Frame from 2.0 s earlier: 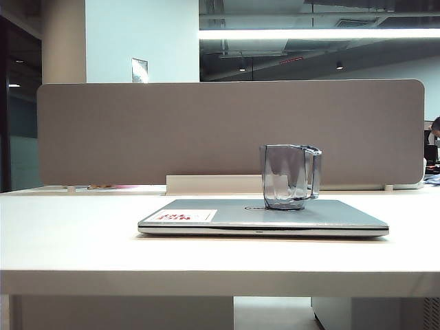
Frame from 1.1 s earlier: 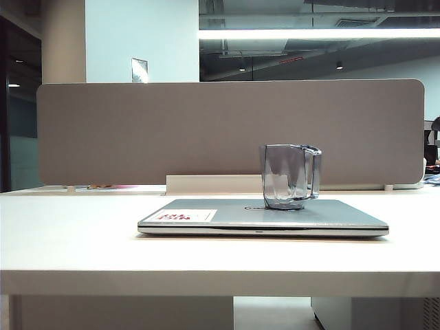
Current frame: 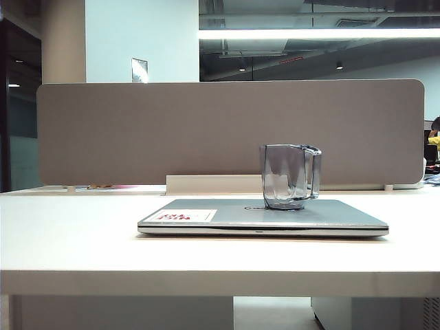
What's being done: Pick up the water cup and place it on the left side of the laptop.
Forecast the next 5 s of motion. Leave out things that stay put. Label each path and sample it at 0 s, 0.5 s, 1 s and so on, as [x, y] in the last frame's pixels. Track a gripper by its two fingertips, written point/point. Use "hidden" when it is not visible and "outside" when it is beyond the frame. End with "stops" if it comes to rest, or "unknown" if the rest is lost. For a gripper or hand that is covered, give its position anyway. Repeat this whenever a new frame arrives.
robot's left gripper: outside [46, 8]/[47, 6] [146, 55]/[147, 54] [234, 102]/[240, 99] [278, 151]/[289, 148] [302, 167]/[313, 165] [299, 177]/[314, 175] [303, 175]/[318, 173] [311, 177]/[326, 175] [314, 172]/[329, 171] [318, 170]/[325, 170]

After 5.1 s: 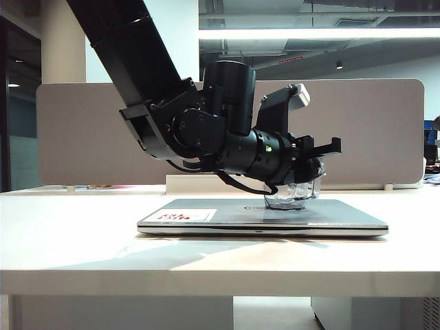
clear glass cup with handle: [289, 177] [291, 175] [267, 158] [195, 126] [152, 125] [130, 147] [118, 170] [117, 184] [118, 190] stops
robot's left gripper: [318, 170]/[325, 170] [322, 163]/[324, 163] [293, 136]/[295, 135] [208, 91]/[210, 90] [175, 117]/[176, 117] [153, 140]/[155, 140] [143, 163]/[145, 163] [145, 179]/[146, 179] [144, 186]/[146, 186] [143, 190]/[144, 190] [141, 191]/[142, 191]

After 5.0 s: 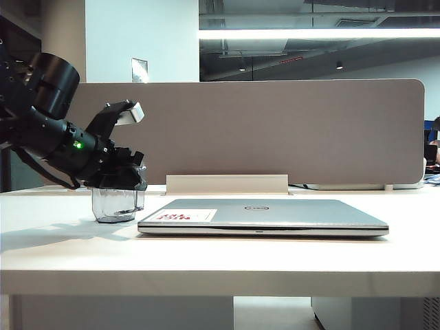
clear glass cup with handle: [118, 192] [118, 192] [112, 192] [105, 192] stops
robot's left gripper: [141, 191]/[142, 191] [140, 193]/[142, 193] [135, 194]/[137, 194] [129, 194]/[131, 194] [129, 191]/[130, 191] [122, 202]/[129, 202] [115, 207]/[126, 206] [127, 186]/[134, 183] [160, 136]/[162, 136] [165, 173]/[167, 173] [150, 186]/[151, 186]

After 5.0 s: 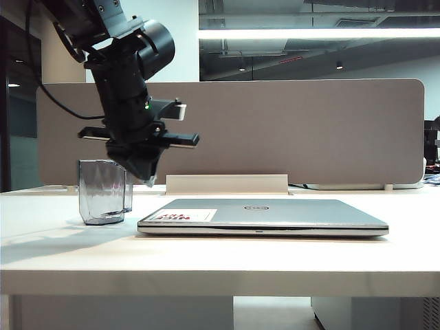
clear glass cup with handle: [104, 192] [104, 192] [104, 192] [103, 192] [97, 192] [94, 192] [93, 192] [91, 192] [84, 192] [72, 192] [64, 191]
robot's left gripper: [151, 185]/[153, 185] [132, 195]/[134, 195] [158, 177]/[159, 178] [136, 185]/[138, 185] [115, 192]/[117, 193] [89, 181]/[90, 182] [116, 194]/[118, 194] [117, 174]/[119, 174] [85, 182]/[87, 182] [52, 184]/[53, 184] [17, 180]/[19, 181]

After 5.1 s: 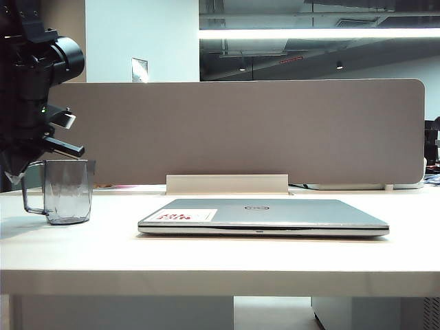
robot's left gripper: [17, 179]/[19, 180] [30, 174]/[31, 174] [24, 178]/[26, 179] [14, 170]/[16, 170] outside/[0, 146] outside outside outside outside outside outside

